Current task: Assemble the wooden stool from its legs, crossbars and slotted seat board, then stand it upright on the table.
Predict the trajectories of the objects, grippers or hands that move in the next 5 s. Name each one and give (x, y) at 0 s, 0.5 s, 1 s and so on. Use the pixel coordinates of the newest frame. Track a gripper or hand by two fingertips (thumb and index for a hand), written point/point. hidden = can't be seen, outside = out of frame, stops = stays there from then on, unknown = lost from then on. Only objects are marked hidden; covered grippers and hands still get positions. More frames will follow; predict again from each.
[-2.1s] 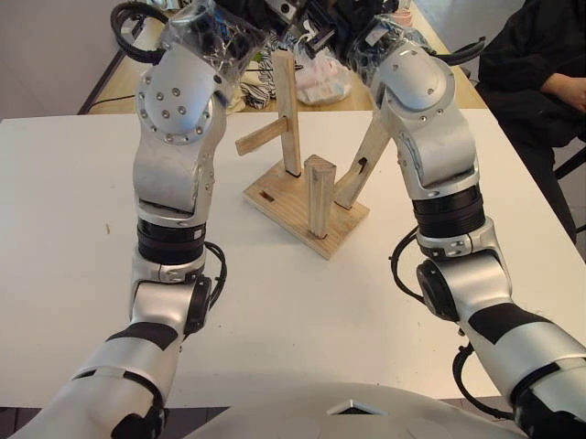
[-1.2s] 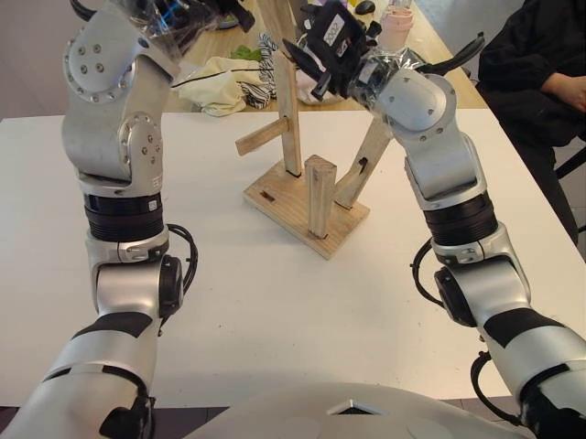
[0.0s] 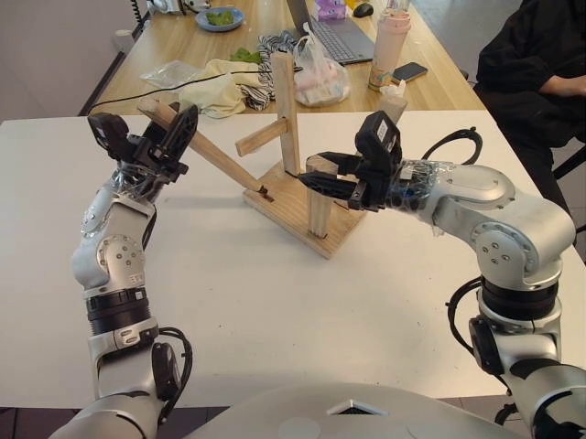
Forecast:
wooden stool: (311, 169) (310, 170) (310, 170) (310, 170) (310, 170) (307, 170) (305, 170) (304, 169) (304, 168) (294, 170) (289, 170)
wooden stool leg: (203, 148) (215, 162) (220, 159) (223, 158) (223, 157) (225, 154) (222, 153) (222, 151) (223, 149) (211, 158) (204, 159)
left gripper: (176, 102)/(195, 105) (202, 127)/(222, 137) (212, 129)/(233, 140) (218, 131)/(238, 142) (221, 133)/(240, 143) (223, 129)/(241, 138) (219, 130)/(238, 138) (218, 128)/(237, 135) (219, 125)/(236, 129) (204, 130)/(222, 137) (198, 128)/(215, 136)
right gripper: (298, 177)/(317, 155) (301, 176)/(320, 155) (302, 176)/(321, 155) (303, 176)/(322, 156) (301, 178)/(321, 158) (297, 178)/(317, 159) (297, 178)/(316, 159) (295, 179)/(315, 160) (294, 180)/(314, 162) (289, 189)/(306, 170) (286, 193)/(303, 174)

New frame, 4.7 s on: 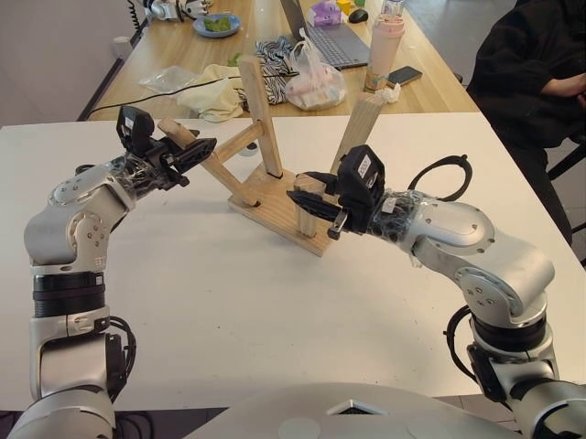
wooden stool: (289, 171) (288, 169) (288, 170) (287, 171) (279, 175) (265, 180) (277, 166) (274, 166) (309, 164) (332, 163) (355, 163)
wooden stool leg: (206, 161) (203, 157) (203, 158) (203, 158) (197, 174) (190, 202) (209, 182) (206, 183) (245, 185) (304, 191) (362, 197)
left gripper: (199, 132)/(216, 140) (197, 126)/(214, 133) (180, 92)/(203, 101) (164, 59)/(192, 69) (130, 26)/(159, 33) (87, 14)/(112, 14) (109, 82)/(141, 84) (179, 191)/(201, 192) (231, 218)/(252, 218) (240, 187)/(258, 189) (250, 155)/(264, 161)
right gripper: (287, 192)/(303, 173) (286, 194)/(302, 175) (288, 190)/(305, 171) (291, 187)/(308, 167) (304, 188)/(316, 169) (333, 198)/(333, 178) (362, 207)/(358, 187) (374, 236)/(378, 219) (380, 219)/(392, 205) (385, 199)/(397, 187) (391, 179)/(403, 168)

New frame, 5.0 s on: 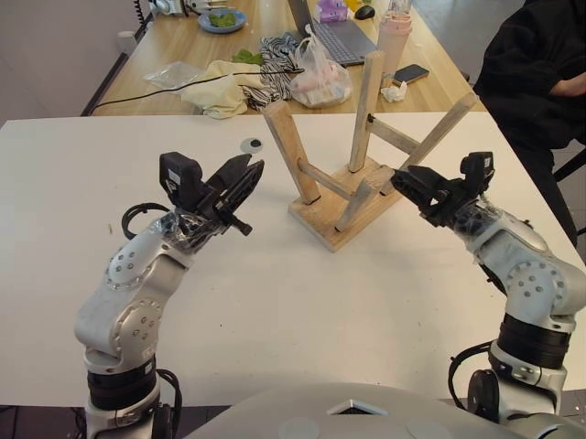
wooden stool: (355, 163) (353, 164) (353, 165) (351, 168) (348, 169) (340, 165) (335, 160) (335, 160) (343, 165) (350, 171) (357, 178)
wooden stool leg: (362, 197) (356, 198) (353, 199) (349, 199) (345, 198) (338, 195) (336, 190) (336, 190) (353, 195) (371, 200) (389, 205)
left gripper: (250, 155)/(264, 161) (251, 126)/(258, 127) (277, 113)/(285, 113) (322, 152)/(331, 153) (340, 166)/(346, 169) (286, 143)/(295, 146) (164, 79)/(174, 75) (237, 130)/(244, 132) (279, 121)/(287, 123) (283, 137)/(291, 140) (287, 154)/(295, 158)
right gripper: (391, 179)/(403, 168) (376, 149)/(392, 136) (331, 192)/(360, 163) (330, 191)/(351, 167) (317, 185)/(337, 166) (303, 185)/(326, 164) (316, 192)/(344, 167) (351, 153)/(367, 135) (374, 80)/(375, 67) (407, 117)/(409, 105) (441, 154)/(443, 144)

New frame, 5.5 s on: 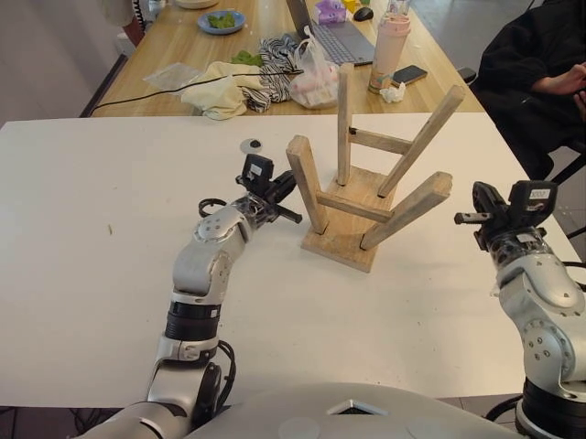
wooden stool: (363, 185) (361, 187) (358, 189) (353, 191) (339, 193) (325, 195) (318, 194) (322, 191) (325, 190) (326, 190) (322, 195)
wooden stool leg: (407, 209) (380, 214) (352, 219) (324, 222) (294, 220) (263, 218) (247, 212) (251, 199) (256, 193) (258, 191) (252, 195)
left gripper: (290, 171)/(299, 176) (253, 174)/(261, 177) (216, 178)/(223, 178) (192, 185)/(199, 184) (221, 207)/(228, 211) (249, 230)/(257, 239) (269, 244)/(277, 254) (277, 245)/(285, 250) (260, 246)/(268, 251) (264, 230)/(272, 241) (265, 235)/(273, 248)
right gripper: (474, 190)/(477, 182) (443, 209)/(448, 202) (412, 228)/(418, 222) (384, 245)/(392, 239) (370, 254)/(380, 239) (356, 263)/(369, 240) (346, 264)/(361, 240) (344, 253)/(358, 238) (349, 255)/(362, 241) stops
hand on the right: (583, 65)/(584, 71) (580, 70)/(584, 81) (577, 74)/(584, 91) (575, 78)/(584, 99) (575, 77)/(584, 98) (575, 77)/(584, 97) (575, 77)/(584, 97) (575, 76)/(584, 97) (574, 75)/(584, 95) (577, 75)/(584, 94) (576, 71)/(584, 89)
hand on the left: (575, 97)/(582, 93) (573, 101)/(581, 95) (572, 105)/(580, 97) (570, 108)/(579, 99) (570, 107)/(578, 98) (569, 106)/(578, 98) (569, 106)/(578, 98) (571, 106)/(579, 98) (570, 105)/(579, 97) (571, 108)/(580, 100) (563, 105)/(575, 99)

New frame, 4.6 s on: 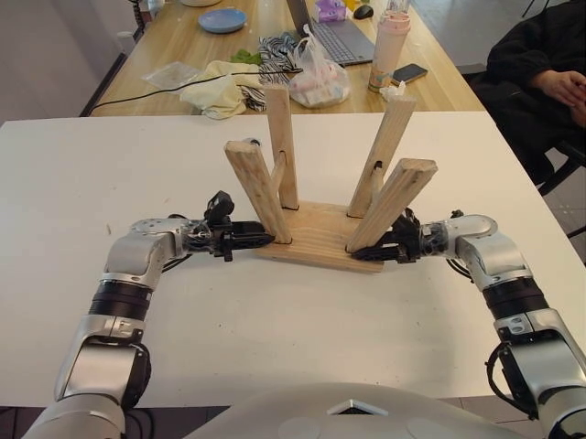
wooden stool: (326, 190) (320, 197) (320, 192) (318, 192) (331, 188) (336, 186) (336, 186) (336, 186) (334, 181) (331, 155) (314, 126)
wooden stool leg: (258, 190) (251, 196) (262, 160) (266, 154) (283, 145) (288, 142) (288, 142) (288, 142) (283, 138) (275, 162) (262, 166)
left gripper: (266, 226)/(275, 239) (265, 238)/(273, 251) (258, 222)/(266, 227) (263, 198)/(271, 202) (235, 193)/(242, 184) (232, 179)/(238, 170) (245, 186)/(253, 188) (264, 201)/(275, 217) (269, 206)/(281, 222) (253, 164)/(260, 161) (235, 105)/(241, 91)
right gripper: (351, 256)/(363, 241) (351, 260)/(363, 244) (353, 243)/(363, 235) (345, 211)/(356, 203) (359, 198)/(369, 191) (372, 180)/(382, 187) (377, 192)/(390, 196) (373, 232)/(391, 218) (377, 238)/(394, 222) (396, 195)/(409, 199) (382, 124)/(392, 145)
hand on the right: (578, 75)/(584, 93) (575, 69)/(584, 88) (579, 77)/(584, 95) (579, 74)/(584, 94) (505, 34)/(499, 40) (470, 17)/(453, 21) (439, 24)/(424, 27) (403, 35)/(389, 39) (391, 33)/(377, 37) (413, 43)/(404, 38) (427, 57)/(422, 45)
hand on the left: (571, 109)/(580, 101) (560, 104)/(573, 99) (572, 112)/(580, 106) (573, 112)/(581, 106) (471, 42)/(473, 39) (424, 4)/(422, 11) (416, 4)/(416, 14) (388, 6)/(382, 10) (363, 9)/(355, 8) outside outside

